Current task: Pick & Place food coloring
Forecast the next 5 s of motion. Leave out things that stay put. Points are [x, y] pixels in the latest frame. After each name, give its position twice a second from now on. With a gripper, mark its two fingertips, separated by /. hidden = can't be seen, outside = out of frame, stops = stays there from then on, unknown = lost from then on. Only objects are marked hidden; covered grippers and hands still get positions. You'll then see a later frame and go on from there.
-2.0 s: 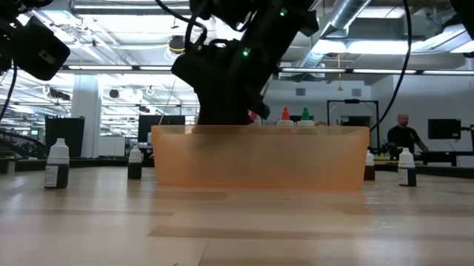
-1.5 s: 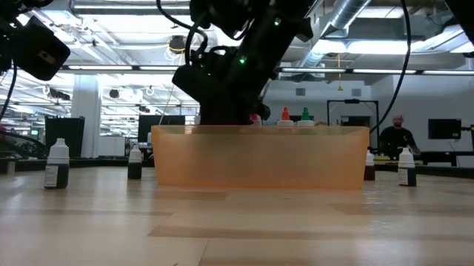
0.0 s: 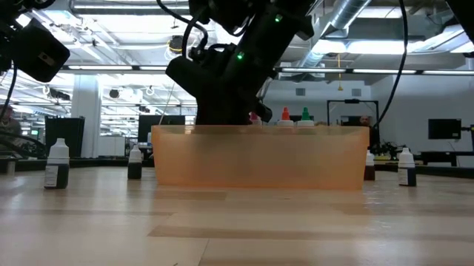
robot's left gripper: [48, 34]/outside [49, 34]/outside [50, 35]/outside [53, 36]/[10, 2] [53, 37]/[10, 3] [53, 37]/[10, 3] [52, 37]/[10, 3] [52, 39]/[13, 2] [55, 43]/[19, 7] [55, 43]/[21, 8] [67, 36]/[38, 1]
robot's right gripper: [195, 145]/[203, 146] [189, 141]/[197, 142] [191, 138]/[199, 139] [193, 136]/[201, 137] [194, 136]/[203, 137] [186, 111]/[194, 113] [203, 60]/[208, 60] [239, 37]/[241, 37] [265, 14]/[266, 15] [304, 19]/[305, 21] [338, 23]/[339, 27]

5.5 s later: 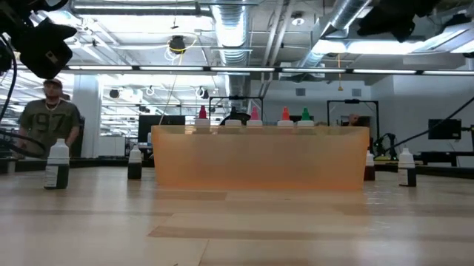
robot's left gripper: [73, 27]/outside [84, 30]/outside [98, 16]/outside [94, 5]/outside [97, 14]/outside [98, 34]/[72, 8] [104, 57]/[85, 32] [110, 76]/[102, 51] [100, 82]/[97, 59] [104, 102]/[107, 83] [129, 117]/[138, 105]
robot's right gripper: [359, 27]/[358, 33] [381, 19]/[378, 28] [403, 9]/[396, 19] [409, 14]/[401, 24] [405, 29]/[397, 39] [404, 37]/[396, 47] stops

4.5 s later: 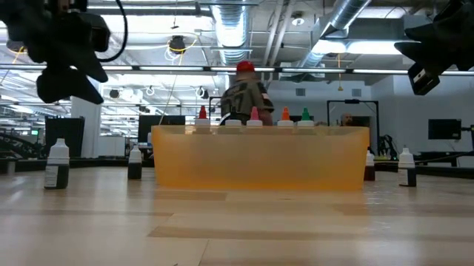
small dark food coloring bottle with white cap: [135, 163] [135, 163] [135, 163] [135, 163] [135, 163] [135, 163] [135, 163] [135, 163] [135, 163] [135, 160] [146, 133]
robot's left gripper: [104, 102]/[107, 83] [129, 117]/[138, 105] [133, 132]/[146, 125] [135, 133]/[145, 126] [136, 132]/[147, 126] [135, 134]/[147, 128] [133, 141]/[146, 135] [129, 169]/[143, 166] [130, 173]/[145, 171] [135, 173]/[140, 172] [147, 149]/[152, 147]

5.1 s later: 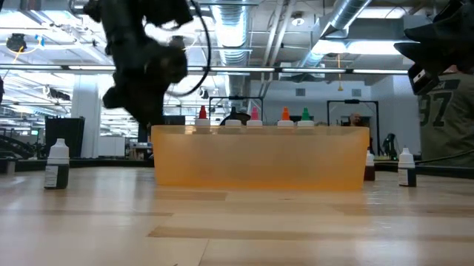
small dark food coloring bottle with white cap: [152, 121] [164, 92] [170, 84] [190, 83] [193, 120] hidden hidden hidden hidden hidden hidden
robot's left gripper: [156, 136]/[160, 134] [172, 100]/[171, 96] [178, 92]/[177, 87] [200, 92]/[203, 86] [195, 129]/[199, 128] [188, 154]/[191, 155] [185, 160]/[188, 160] [184, 159]/[190, 161] [183, 159]/[190, 161] [185, 133]/[192, 133] [141, 86]/[142, 82]

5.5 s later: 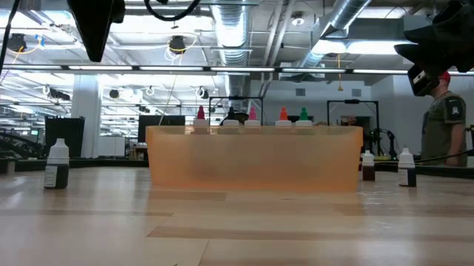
robot's left gripper: [93, 63]/[92, 56] [117, 55]/[120, 52] [123, 84]/[127, 83] [90, 116]/[95, 111] [89, 120]/[94, 115] stops
robot's right gripper: [403, 40]/[395, 49] [402, 37]/[395, 48] [402, 28]/[394, 38] [389, 24]/[383, 34] outside [277, 12]/[273, 19] [259, 75]/[252, 78] [240, 124]/[234, 123] [233, 138]/[227, 135] [220, 134]/[213, 131] [227, 162]/[220, 158]

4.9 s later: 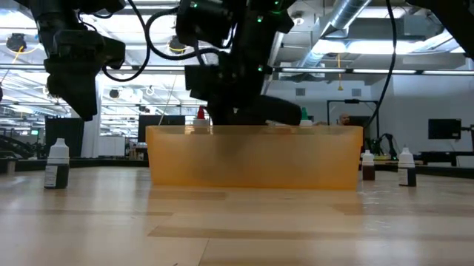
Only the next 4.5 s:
robot's right gripper: [226, 160]/[219, 156] [224, 161]/[217, 157] [223, 161]/[217, 157] [223, 177]/[216, 173] [225, 177]/[219, 173] [226, 176]/[222, 174] [228, 177]/[224, 175] [230, 180]/[224, 177] [232, 182]/[225, 178] [236, 182]/[230, 180]

